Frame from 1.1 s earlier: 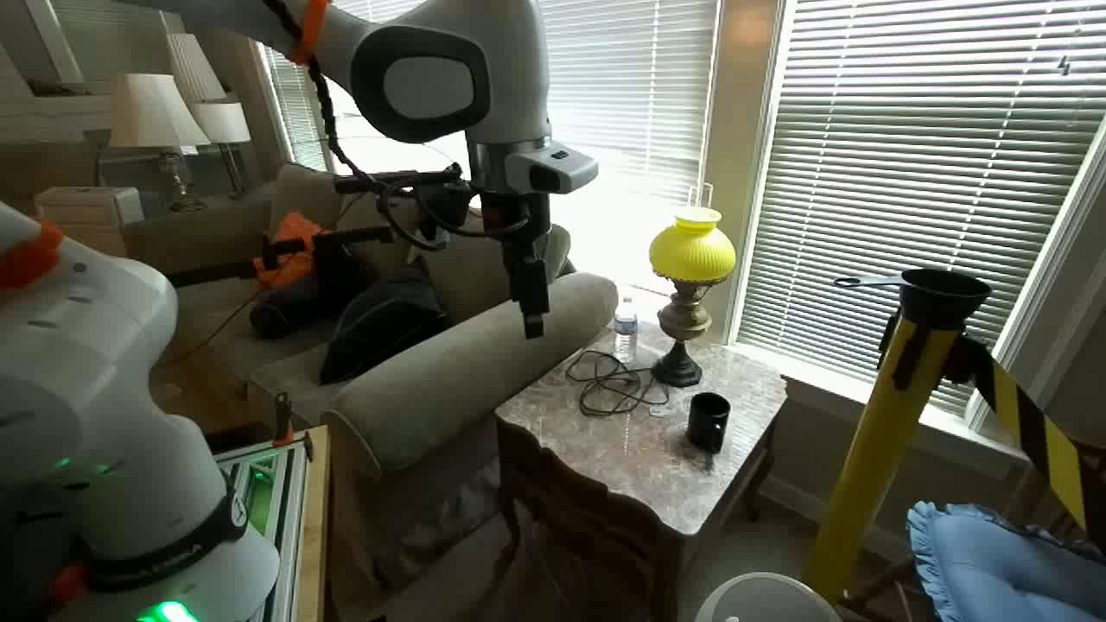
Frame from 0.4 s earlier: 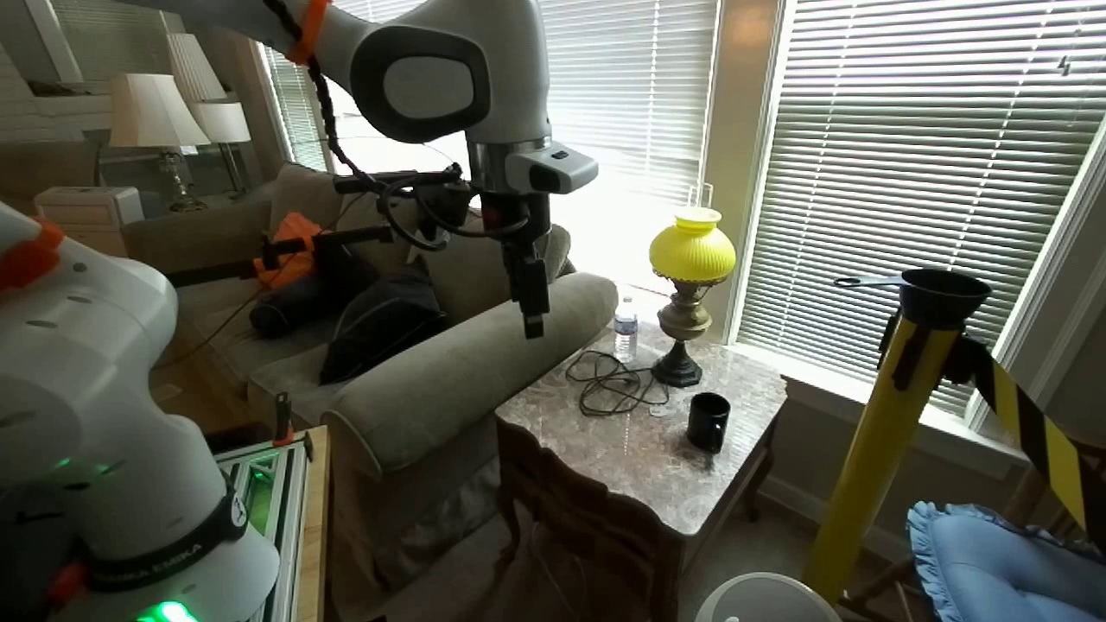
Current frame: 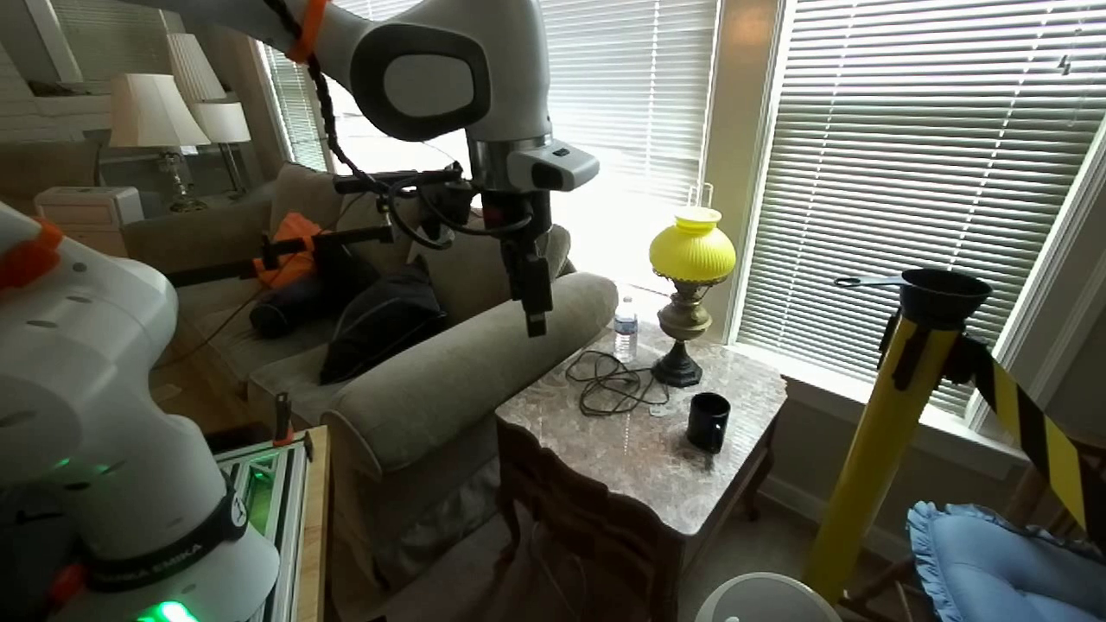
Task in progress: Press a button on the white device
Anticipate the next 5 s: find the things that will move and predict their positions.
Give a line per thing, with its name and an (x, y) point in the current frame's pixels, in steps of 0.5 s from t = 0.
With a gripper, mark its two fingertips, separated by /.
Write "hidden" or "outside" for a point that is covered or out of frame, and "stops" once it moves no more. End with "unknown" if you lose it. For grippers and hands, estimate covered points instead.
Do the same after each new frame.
gripper: (537, 335)/(521, 303) (575, 359)/(551, 319) (635, 439)/(605, 388) (689, 526)/(672, 499) (726, 564)/(723, 560) (744, 573)/(743, 572) (768, 617)/(768, 617) outside outside outside outside

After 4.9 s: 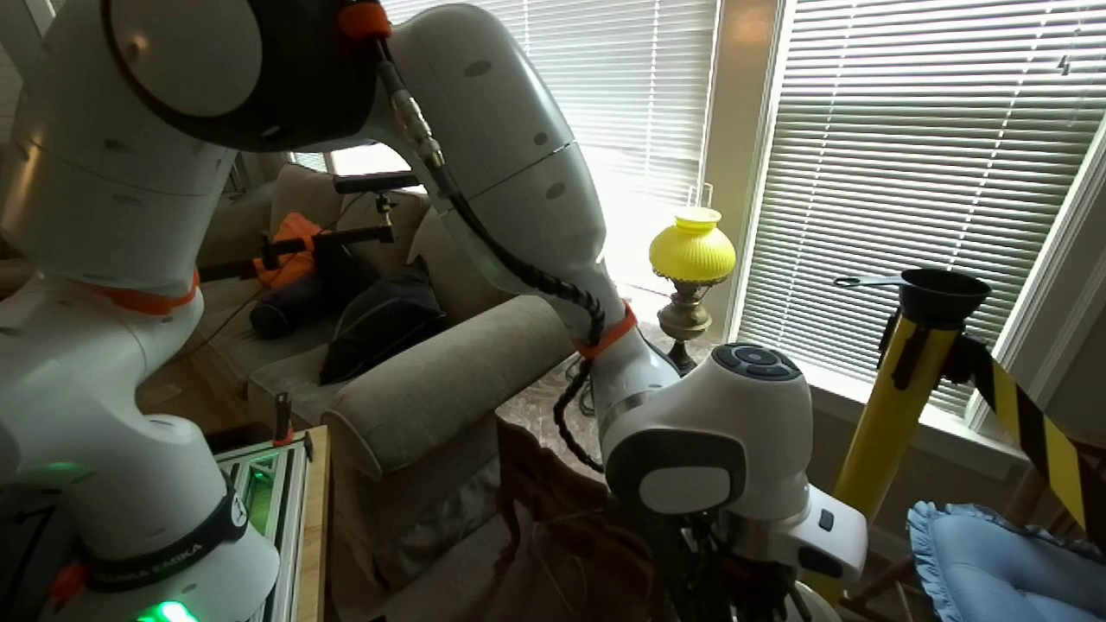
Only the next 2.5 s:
gripper: outside outside outside outside outside/(763, 605) (726, 595)/(693, 516)

